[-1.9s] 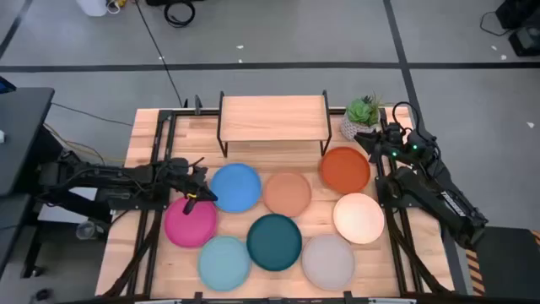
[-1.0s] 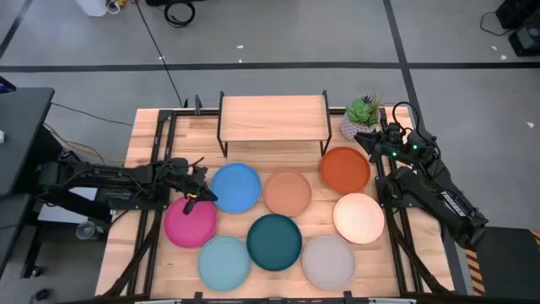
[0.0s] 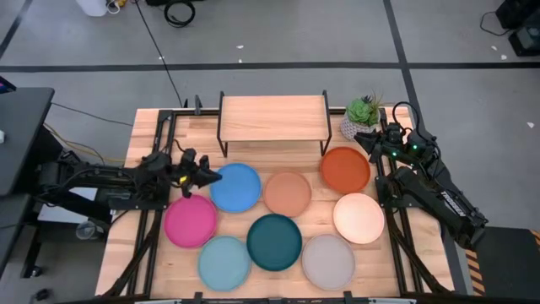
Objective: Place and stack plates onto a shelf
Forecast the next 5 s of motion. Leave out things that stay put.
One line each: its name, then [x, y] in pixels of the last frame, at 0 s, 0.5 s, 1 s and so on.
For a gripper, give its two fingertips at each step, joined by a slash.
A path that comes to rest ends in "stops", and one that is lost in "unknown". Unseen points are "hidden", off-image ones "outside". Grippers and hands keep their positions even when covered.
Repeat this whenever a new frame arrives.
orange plate: [344, 170] [344, 170] [344, 170] [344, 170] [344, 170] [344, 170] [345, 170] [346, 170] [347, 169] [349, 161] [353, 152]
robot's left gripper: [222, 177]/[222, 177] [206, 137]/[205, 137] [214, 122]/[214, 122] [212, 110]/[212, 112] [210, 106]/[211, 109] [213, 111]/[214, 115] stops
robot's right gripper: [354, 136]/[356, 133] [356, 131]/[356, 131] [355, 132]/[354, 130] [348, 144]/[350, 140] [338, 165]/[340, 159] [331, 185]/[333, 179] [333, 194]/[339, 182] [333, 191]/[337, 184] [337, 192]/[339, 188] [340, 190]/[340, 188] [346, 188]/[346, 188]

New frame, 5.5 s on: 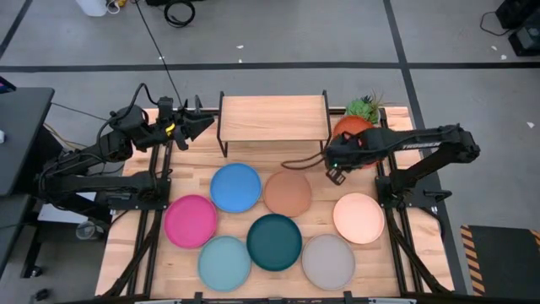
orange plate: [356, 142] [335, 133] [314, 123] [298, 116] stops
bright blue plate: [235, 187] [235, 187] [235, 187] [235, 187] [235, 187] [235, 187] [235, 187] [235, 187] [236, 188] [236, 188] [255, 196]
robot's left gripper: [214, 115]/[215, 119] [215, 117]/[215, 120] [216, 119]/[215, 123] [216, 121]/[216, 125] [216, 123]/[216, 127] [217, 125]/[216, 129] [217, 178]/[219, 183] [228, 203]/[229, 210] [236, 206]/[236, 214] [234, 213]/[234, 214] [245, 212]/[245, 212]
robot's right gripper: [342, 161]/[342, 161] [309, 142]/[309, 142] [303, 140]/[303, 139] [308, 140]/[308, 136] [309, 171]/[309, 164] [319, 214]/[318, 207] [325, 213]/[325, 205] [321, 193]/[323, 185] [322, 188]/[324, 181] stops

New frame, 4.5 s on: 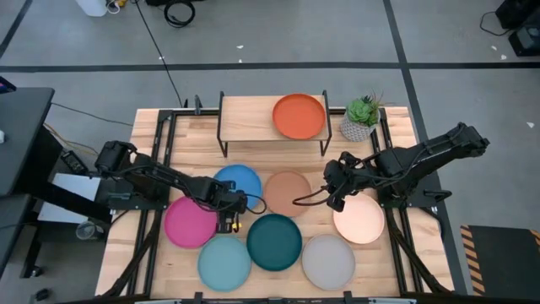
bright blue plate: [236, 188] [255, 196] [283, 128] [290, 122] [297, 116] stops
dark teal plate: [274, 242] [274, 242] [274, 242] [274, 242] [274, 242] [274, 242] [274, 242] [274, 242] [274, 242] [280, 226] [288, 159]
pale turquoise plate: [224, 263] [224, 263] [224, 263] [224, 263] [224, 263] [224, 263] [224, 263] [224, 263] [224, 263] [218, 266] [214, 268]
robot's left gripper: [234, 213]/[234, 214] [245, 212]/[245, 212] [276, 148]/[276, 148] [291, 133]/[291, 133] [292, 129]/[291, 134] [270, 153]/[267, 162] [257, 198]/[256, 205] [256, 211]/[259, 216] [257, 217]/[261, 222] [262, 214]/[262, 215] [275, 138]/[275, 138]
robot's right gripper: [322, 188]/[324, 180] [323, 184]/[326, 177] [326, 165]/[330, 159] [328, 156]/[332, 150] [330, 150]/[335, 144] [330, 149]/[335, 144] [330, 150]/[335, 144] [329, 152]/[333, 147] [328, 153]/[333, 148] [328, 153]/[333, 148] [329, 149]/[333, 144]

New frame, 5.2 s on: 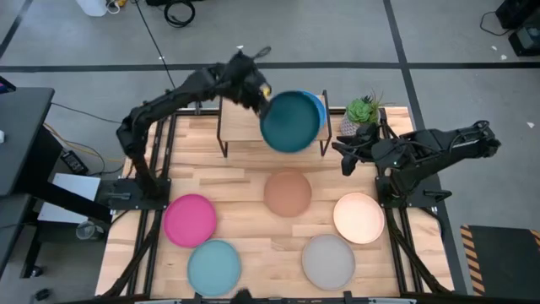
dark teal plate: [289, 122] [298, 106] [299, 111] stops
salmon plate: [288, 193] [288, 193] [288, 193] [288, 193] [288, 193] [288, 193] [289, 187] [291, 171] [257, 118] [247, 112] [249, 115]
robot's left gripper: [271, 108]/[271, 108] [278, 94]/[278, 94] [281, 87]/[285, 92] [280, 163]/[276, 170] [281, 202]/[277, 209] [276, 208]/[272, 214] [270, 209]/[270, 210] [276, 201]/[276, 201] [255, 129]/[255, 129] [247, 130]/[247, 130] [251, 132]/[251, 133]
robot's right gripper: [332, 143]/[336, 139] [332, 138]/[336, 133] [333, 133]/[338, 128] [336, 130]/[341, 126] [335, 133]/[340, 128] [334, 134]/[338, 130] [330, 135]/[334, 130] [330, 135]/[334, 130] [329, 133]/[333, 128] stops

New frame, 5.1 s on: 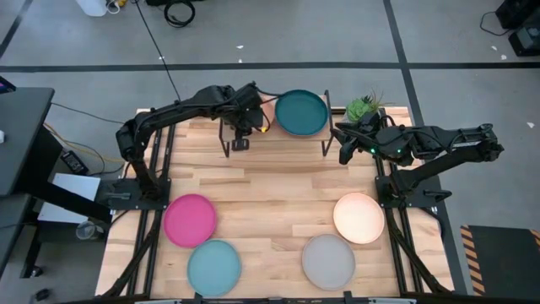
pale turquoise plate: [214, 268] [214, 268] [214, 268] [214, 268] [216, 266] [224, 260] [231, 193] [236, 110] [244, 112] [249, 114] [249, 114]
robot's left gripper: [252, 132]/[252, 133] [238, 139]/[238, 145] [214, 211]/[212, 216] [221, 232]/[220, 237] [222, 243]/[221, 248] [227, 240]/[227, 240] [244, 159]/[244, 159] [219, 96]/[219, 96] [229, 95]/[232, 96] [234, 122]/[235, 129] [214, 190]/[212, 196]

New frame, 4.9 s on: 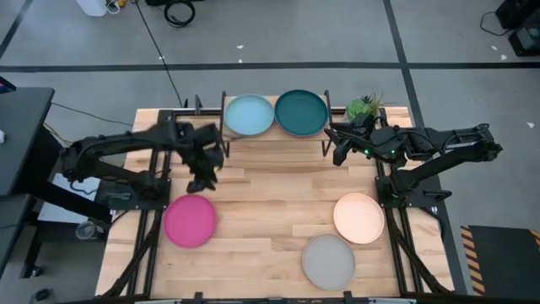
magenta plate: [189, 220] [189, 220] [189, 220] [188, 219] [201, 214] [218, 209] [240, 160] [253, 108] [270, 98] [291, 96] [303, 95]
robot's left gripper: [217, 183]/[215, 189] [212, 191]/[211, 197] [212, 202]/[210, 208] [213, 205]/[210, 211] [214, 206]/[210, 212] [214, 201]/[214, 201] [235, 129]/[235, 129] [229, 101]/[229, 101] [254, 90]/[254, 90] [276, 87]/[277, 87] [280, 93]/[280, 93]
robot's right gripper: [325, 129]/[329, 125] [324, 130]/[329, 125] [324, 129]/[329, 125] [323, 130]/[328, 125] [323, 130]/[328, 126] [323, 130]/[328, 125] [323, 130]/[328, 125] [323, 130]/[327, 125] [324, 127]/[328, 122] [334, 113]/[339, 108] [334, 112]/[339, 107]

